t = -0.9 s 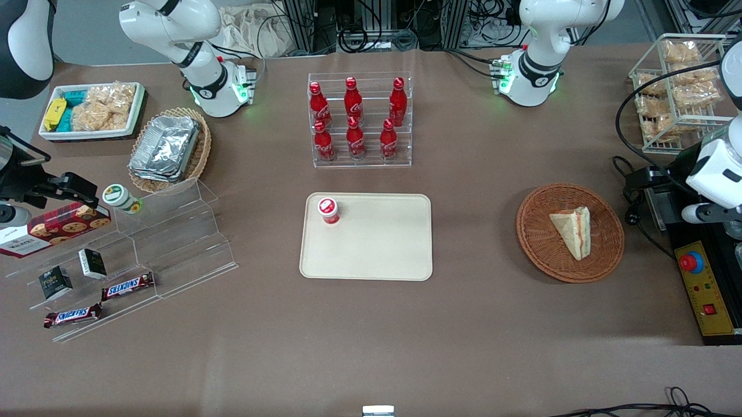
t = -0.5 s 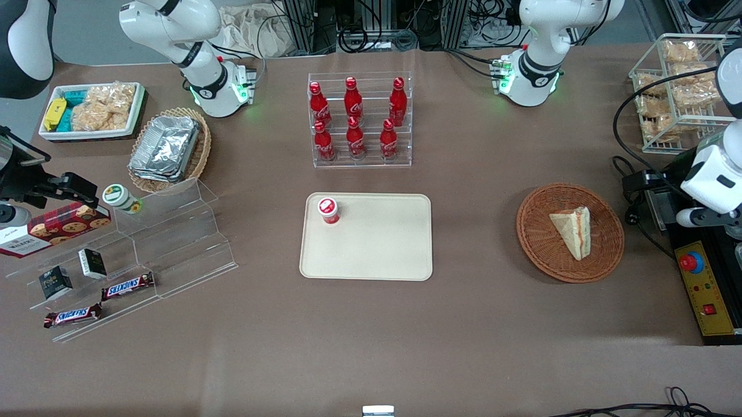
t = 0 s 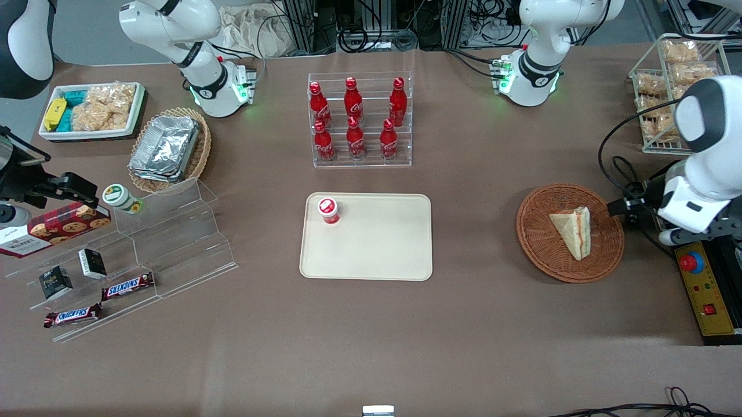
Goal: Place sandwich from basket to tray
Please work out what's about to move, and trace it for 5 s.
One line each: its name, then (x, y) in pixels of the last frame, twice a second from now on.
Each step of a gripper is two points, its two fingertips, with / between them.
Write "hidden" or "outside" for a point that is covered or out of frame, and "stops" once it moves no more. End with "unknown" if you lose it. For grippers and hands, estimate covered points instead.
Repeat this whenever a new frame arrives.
triangular wrapped sandwich: (573, 231) (573, 231) (573, 231) (578, 234) (594, 227) (519, 235) hidden hidden hidden hidden hidden
gripper: (612, 217)/(650, 208) (580, 226)/(608, 212) (569, 231)/(595, 217) (574, 232)/(586, 226) (597, 221)/(604, 218) (526, 227)/(534, 225) (428, 245)/(435, 244) (408, 241)/(415, 240) (399, 245)/(426, 239) (400, 247)/(431, 237) (402, 244)/(433, 234)

